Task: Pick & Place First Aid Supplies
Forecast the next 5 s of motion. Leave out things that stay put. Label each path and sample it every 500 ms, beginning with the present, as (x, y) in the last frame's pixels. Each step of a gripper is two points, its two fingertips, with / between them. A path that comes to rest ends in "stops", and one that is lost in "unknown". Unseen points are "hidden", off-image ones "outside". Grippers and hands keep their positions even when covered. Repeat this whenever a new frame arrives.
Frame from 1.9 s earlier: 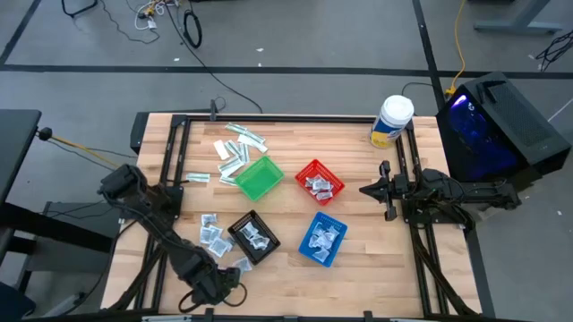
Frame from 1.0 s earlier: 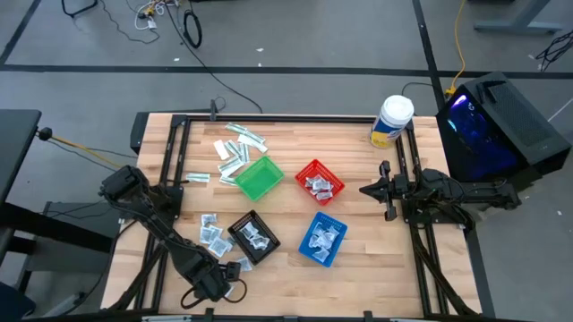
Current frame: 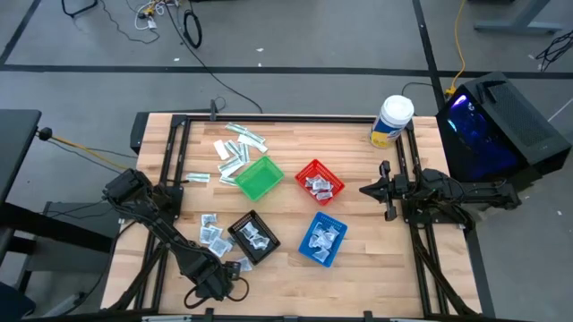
robot's left gripper: (226, 274)/(207, 272) (223, 274)/(208, 272) (222, 274)/(209, 273) (221, 273)/(209, 273) (222, 275)/(210, 275) (241, 272)/(229, 274) (260, 248)/(249, 253) (265, 229)/(254, 236) (259, 227)/(249, 233) (262, 221)/(249, 233) (258, 231)/(244, 243)

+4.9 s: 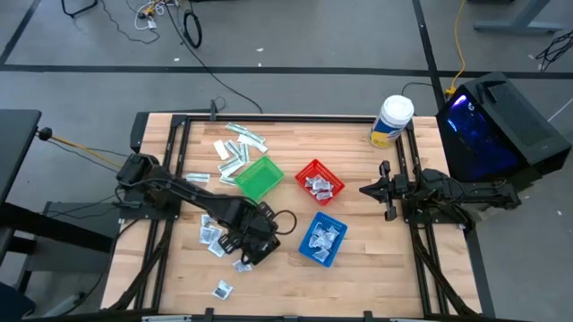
robot's left gripper: (260, 227)/(246, 239) (249, 249)/(232, 259) (231, 280)/(213, 289) (223, 290)/(206, 303) (228, 291)/(207, 309) (235, 288)/(216, 307) (231, 284)/(213, 301) (232, 280)/(215, 298) stops

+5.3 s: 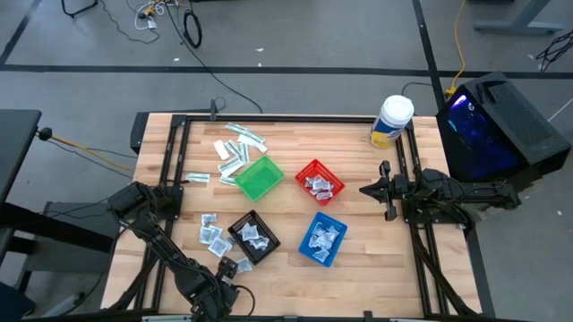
small white square packet: (223, 285) hidden hidden hidden hidden hidden hidden (256, 238) stops
robot's left gripper: (229, 281)/(216, 302) (226, 284)/(216, 299) (225, 286)/(218, 297) (231, 297)/(223, 309) (249, 271)/(242, 283) (256, 241)/(249, 253) (261, 232)/(251, 247) (251, 236)/(240, 253) (244, 244)/(236, 265) (234, 263)/(226, 282) (229, 262)/(226, 282)

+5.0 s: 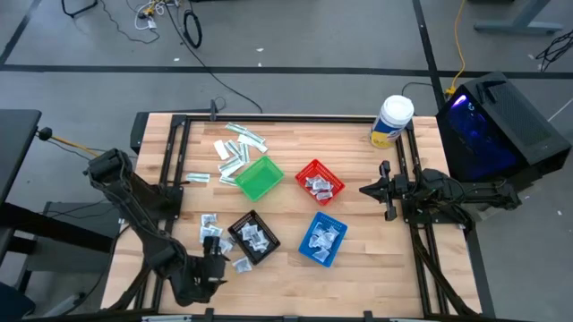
small white square packet: (242, 265) (242, 265) (242, 265) (242, 265) (242, 265) (242, 265) (242, 265) (242, 265) (236, 271) (230, 289) (237, 292)
robot's left gripper: (229, 262)/(226, 282) (230, 259)/(230, 278) (232, 262)/(234, 281) (235, 261)/(239, 284) (239, 253)/(245, 276) (241, 253)/(246, 274) (242, 258)/(245, 272) (240, 261)/(243, 273) (237, 266)/(239, 278) (231, 284)/(230, 297) (244, 295)/(240, 309)

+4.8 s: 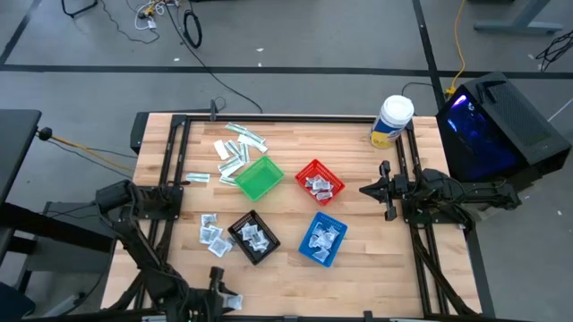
small white square packet: (233, 301) (244, 278) (252, 255) (255, 239) hidden hidden hidden (251, 241) stops
robot's left gripper: (238, 295)/(235, 309) (253, 284)/(249, 297) (252, 245)/(249, 257) (253, 238)/(248, 250) (261, 220)/(255, 231) (255, 231)/(249, 243) (255, 230)/(248, 246) (249, 223)/(240, 240) (238, 214)/(228, 231) (231, 219)/(222, 237) (220, 232)/(209, 249)

